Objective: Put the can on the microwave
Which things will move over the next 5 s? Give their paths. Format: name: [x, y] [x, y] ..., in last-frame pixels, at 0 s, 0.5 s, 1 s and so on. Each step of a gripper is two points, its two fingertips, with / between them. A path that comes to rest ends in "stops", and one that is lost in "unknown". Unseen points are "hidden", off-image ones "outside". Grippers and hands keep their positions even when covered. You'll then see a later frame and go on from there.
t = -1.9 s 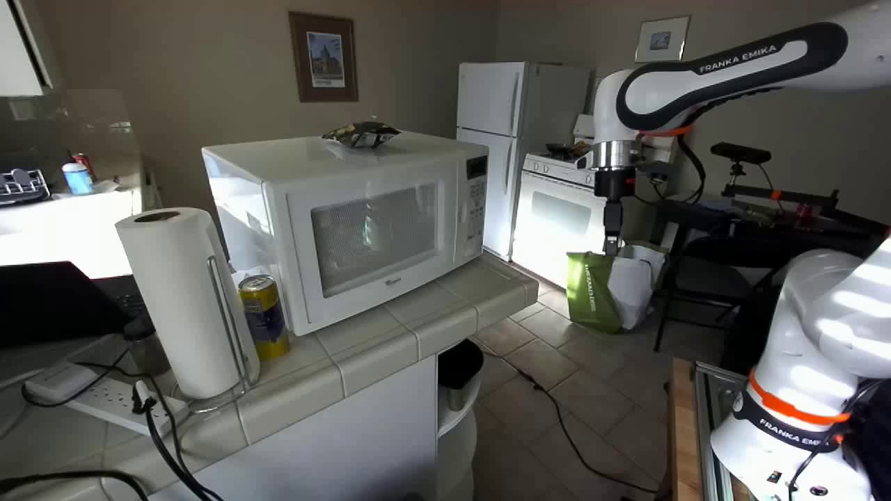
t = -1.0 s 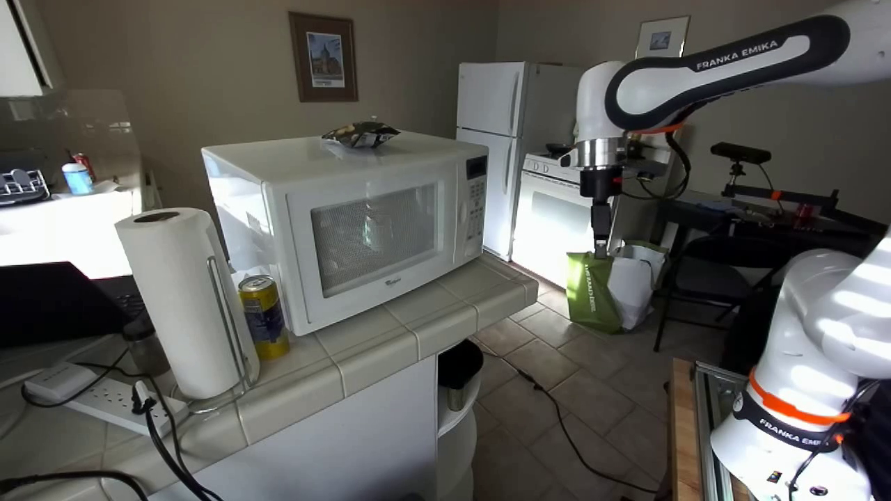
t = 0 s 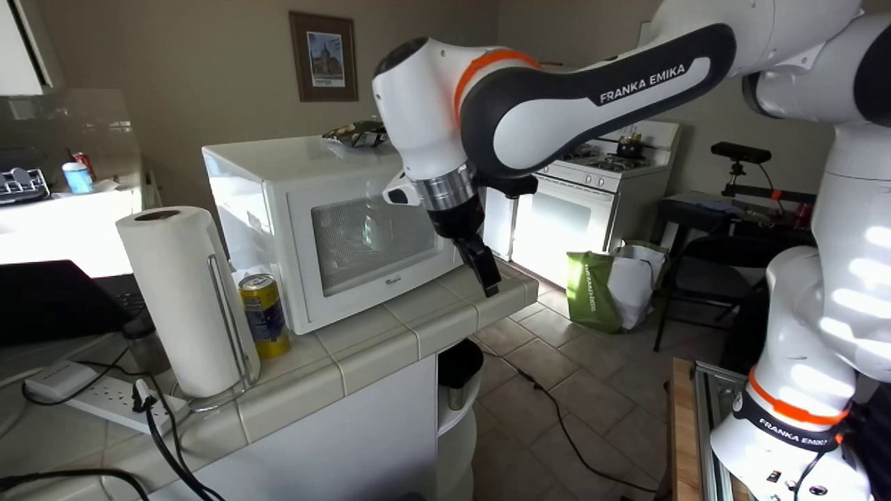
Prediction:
gripper: [470, 261]/[492, 292] [393, 245]/[427, 274] [375, 233]/[412, 261] [326, 231]/[363, 265] [269, 236]/[304, 276] [266, 265]/[301, 302] [262, 270]/[297, 306] [256, 280]/[291, 316] [257, 282]/[274, 301] [254, 286]/[268, 301] [258, 290]/[260, 292]

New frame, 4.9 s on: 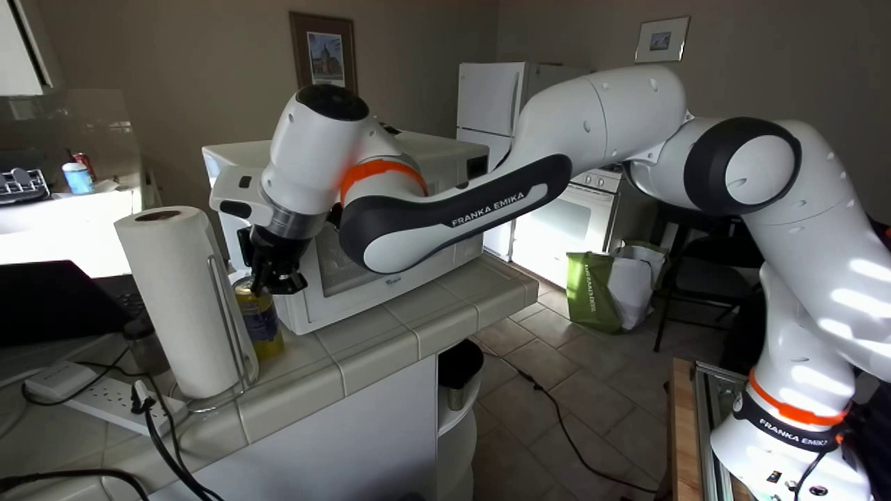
yellow and blue can: [258, 319] [259, 319] [263, 321] [277, 328] [284, 328] [295, 325] [304, 320] stops
gripper: [257, 290]/[260, 293] [261, 293]/[262, 294] [266, 294]/[268, 296] [276, 297]/[277, 299] [285, 298]/[287, 299] [298, 298]/[299, 300] [309, 293]/[311, 295] [305, 272]/[324, 295] [304, 247]/[315, 289] [317, 264]/[305, 305] [318, 264]/[301, 304]

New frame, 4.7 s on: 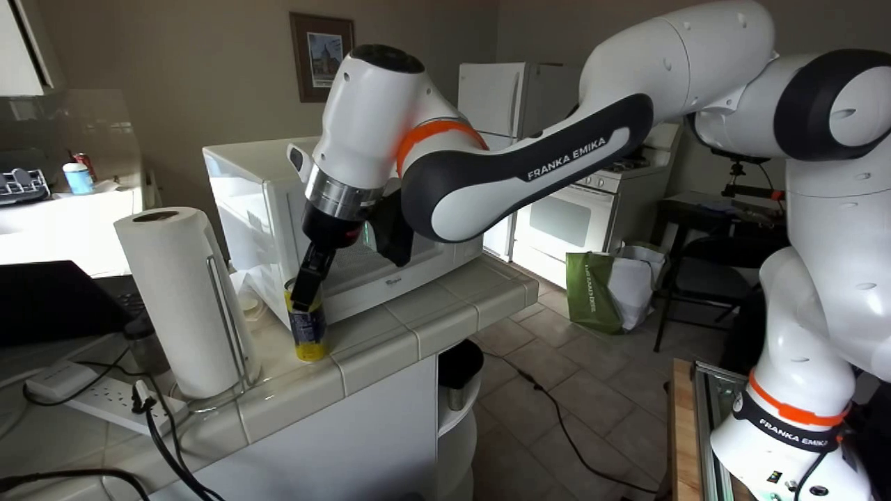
yellow and blue can: [306, 319] [306, 319] [306, 319] [307, 319] [307, 319] [308, 319] [309, 318] [316, 313] [345, 234] [381, 112] [391, 87]
gripper: [318, 266]/[301, 306] [318, 257]/[296, 295] [320, 242]/[278, 265] [335, 260]/[286, 270] [329, 278]/[277, 285] [331, 291]/[280, 301] [324, 301]/[290, 308] [329, 293]/[293, 305] [361, 208]/[321, 221] [398, 86]/[363, 93] [404, 69]/[371, 75]

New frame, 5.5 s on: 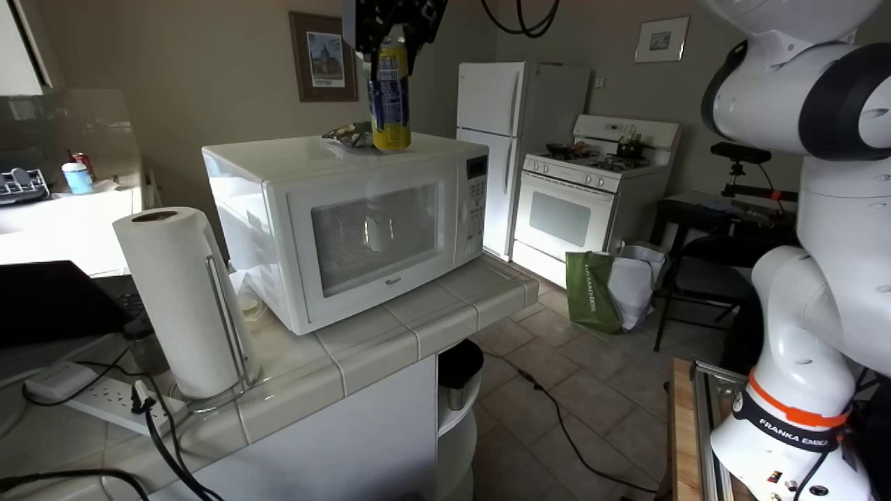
yellow and blue can: [388, 92] [391, 92] [388, 96] [381, 98] [378, 109] [376, 115] stops
gripper: [404, 71]/[371, 77] [406, 71]/[374, 76] [403, 77]/[373, 78] [395, 83]/[366, 81] [390, 96]/[362, 92] [391, 101]/[363, 96] [396, 99]/[359, 93] [401, 104]/[357, 97] [420, 107]/[374, 103] [439, 75]/[407, 78] [393, 31]/[367, 19]

